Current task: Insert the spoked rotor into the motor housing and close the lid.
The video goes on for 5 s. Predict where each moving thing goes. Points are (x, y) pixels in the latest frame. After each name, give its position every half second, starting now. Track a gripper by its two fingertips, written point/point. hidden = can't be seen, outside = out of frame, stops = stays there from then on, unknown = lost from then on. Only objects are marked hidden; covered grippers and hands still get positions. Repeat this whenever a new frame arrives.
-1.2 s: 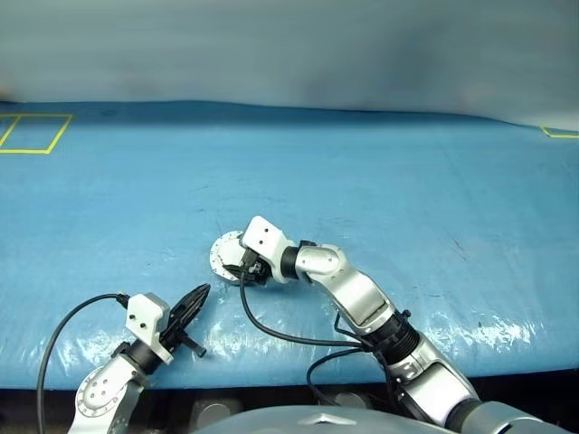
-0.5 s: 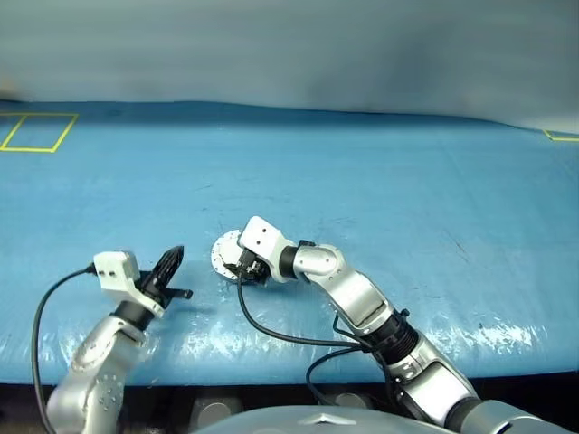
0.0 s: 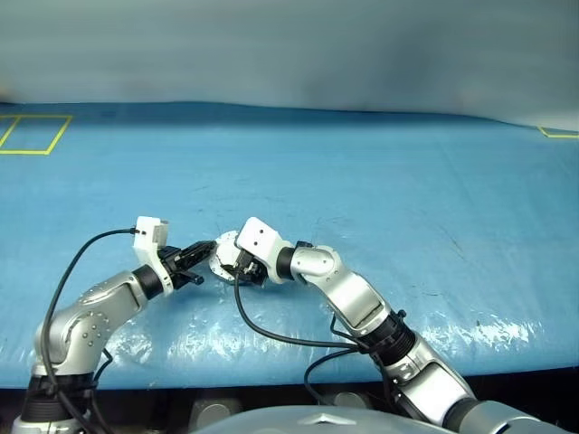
round grey motor housing with lid: (233, 258) (234, 258) (239, 257) (239, 256) (234, 257) (229, 258) (238, 253) (243, 229) (220, 216) (207, 224) (194, 232)
left gripper: (213, 241)/(215, 243) (216, 245)/(219, 247) (219, 248)/(221, 250) (218, 249)/(220, 252) (212, 250)/(214, 253) (209, 242)/(211, 245) (198, 224)/(200, 228) (186, 229)/(189, 243) (194, 231)/(201, 253) (193, 227)/(199, 247) (193, 222)/(196, 241)
right gripper: (221, 266)/(244, 238) (221, 269)/(246, 239) (249, 241)/(276, 229) (255, 247)/(276, 248) (248, 245)/(260, 255) (244, 248)/(250, 260) (253, 246)/(257, 259) (260, 229)/(262, 243) (245, 219)/(252, 231) (246, 232)/(263, 237) (247, 245)/(274, 244)

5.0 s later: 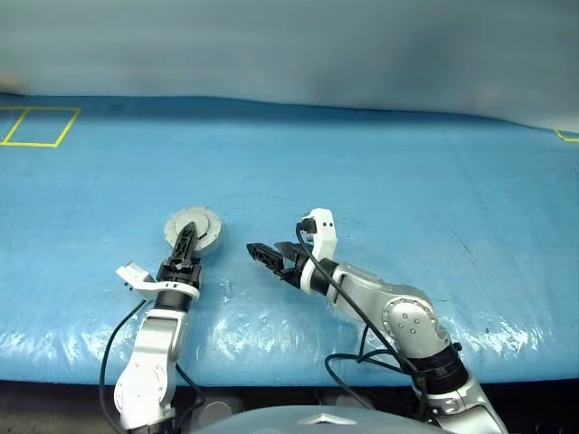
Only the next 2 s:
round grey motor housing with lid: (194, 232) (210, 196) (224, 171) (212, 184) (206, 188)
left gripper: (193, 222)/(196, 241) (211, 185)/(213, 203) (226, 161)/(225, 176) (212, 189)/(213, 198) (147, 248)/(196, 247)
right gripper: (247, 245)/(274, 244) (268, 247)/(303, 235) (283, 250)/(321, 231) (278, 259)/(315, 239) (265, 257)/(298, 235)

